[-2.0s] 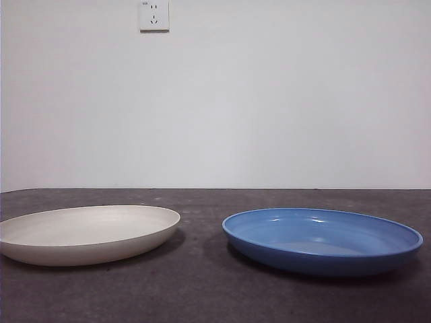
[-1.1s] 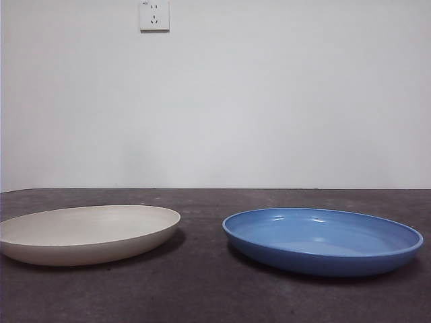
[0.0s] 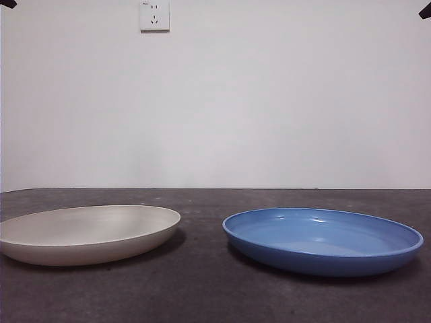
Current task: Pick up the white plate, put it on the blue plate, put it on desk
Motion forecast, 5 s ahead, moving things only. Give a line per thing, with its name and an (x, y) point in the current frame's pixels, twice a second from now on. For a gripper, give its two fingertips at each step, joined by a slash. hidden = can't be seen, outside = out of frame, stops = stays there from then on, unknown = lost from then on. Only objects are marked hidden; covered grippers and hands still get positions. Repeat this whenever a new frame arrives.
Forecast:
white plate: (88, 235) (88, 235) (88, 235) (88, 235) (88, 235) (91, 232) (133, 193) (222, 165) (306, 172) (328, 200) (333, 222)
left gripper: (67, 0)/(15, 6) (57, 17)/(0, 59) (63, 125)/(0, 156) (62, 192)/(0, 220) (55, 216)/(0, 238) (38, 227)/(12, 234) (70, 188)/(58, 187) (152, 158)/(140, 156) (222, 166)/(209, 167) (243, 188)/(234, 194) (247, 208)/(240, 217)

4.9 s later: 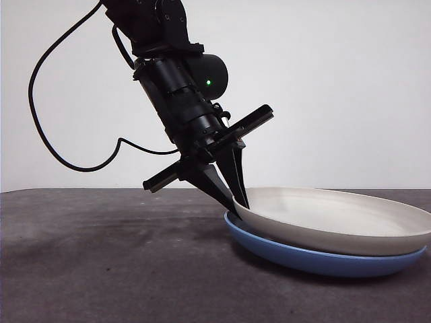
white plate: (333, 221) (332, 222) (318, 228) (318, 228) (318, 228) (318, 228) (318, 228) (318, 228) (318, 228) (317, 230) (314, 224)
left gripper: (248, 209)/(240, 217) (247, 207)/(239, 218) (283, 169)/(214, 208) (264, 80)/(196, 127) outside outside outside outside outside outside outside
right gripper: outside outside outside outside outside (417, 17)/(430, 57) (390, 71)/(430, 109) (367, 146)/(429, 181) (357, 195)/(421, 224) (375, 223)/(408, 233) (383, 230)/(399, 230)

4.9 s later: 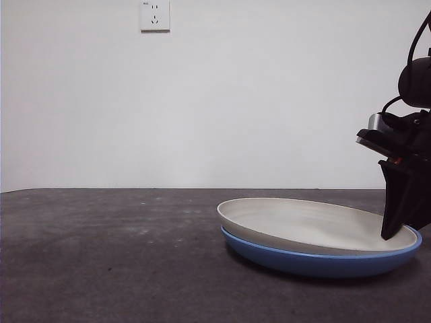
white plate: (316, 230) (304, 201) (231, 170) (214, 202) (205, 222) stops
blue plate: (321, 243) (310, 211) (236, 179) (219, 210) (210, 231) (211, 234) stops
right gripper: (385, 239)/(401, 238) (375, 197)/(390, 197) (305, 172)/(320, 171) (289, 202)/(302, 202) (271, 218)/(298, 228) (265, 176)/(319, 201) (300, 61)/(371, 97) outside outside outside outside

